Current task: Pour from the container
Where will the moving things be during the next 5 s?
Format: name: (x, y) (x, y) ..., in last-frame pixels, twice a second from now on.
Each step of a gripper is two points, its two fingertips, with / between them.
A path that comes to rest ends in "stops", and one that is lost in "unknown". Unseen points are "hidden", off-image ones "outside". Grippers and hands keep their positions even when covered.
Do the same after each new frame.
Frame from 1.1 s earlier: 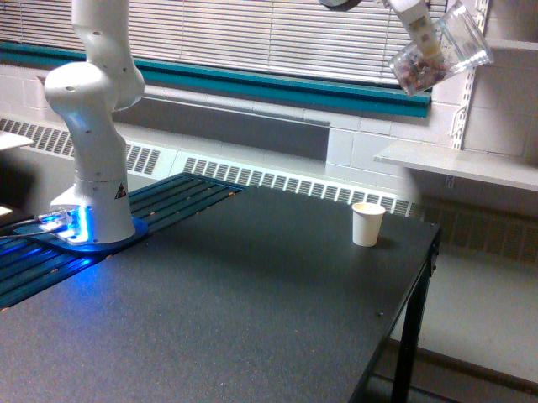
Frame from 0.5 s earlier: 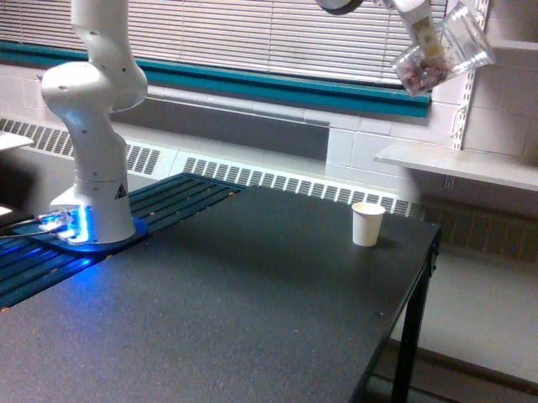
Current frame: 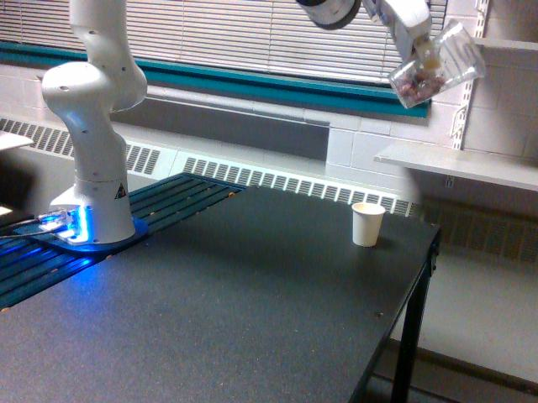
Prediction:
clear plastic container: (437, 65) (415, 91) (394, 132) (381, 165) (375, 169) (365, 175) (356, 182) (350, 189) (351, 188) (355, 186) (357, 187)
small red and pink pieces: (418, 87) (398, 107) (380, 145) (367, 174) (361, 177) (350, 183) (341, 191) (334, 197) (336, 197) (340, 194) (342, 194)
gripper: (431, 72)/(430, 73) (414, 94)/(413, 95) (394, 134)/(392, 135) (380, 168)/(378, 168) (376, 168)/(374, 168) (363, 177)/(360, 177) (355, 184)/(353, 184) (348, 191)/(345, 191) (352, 190)/(349, 190) (356, 188)/(353, 188) (358, 188)/(355, 189)

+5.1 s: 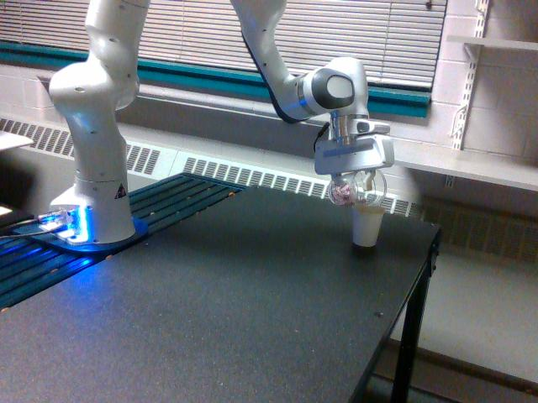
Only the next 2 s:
small red and pink pieces: (343, 194) (345, 194) (370, 209) hidden hidden

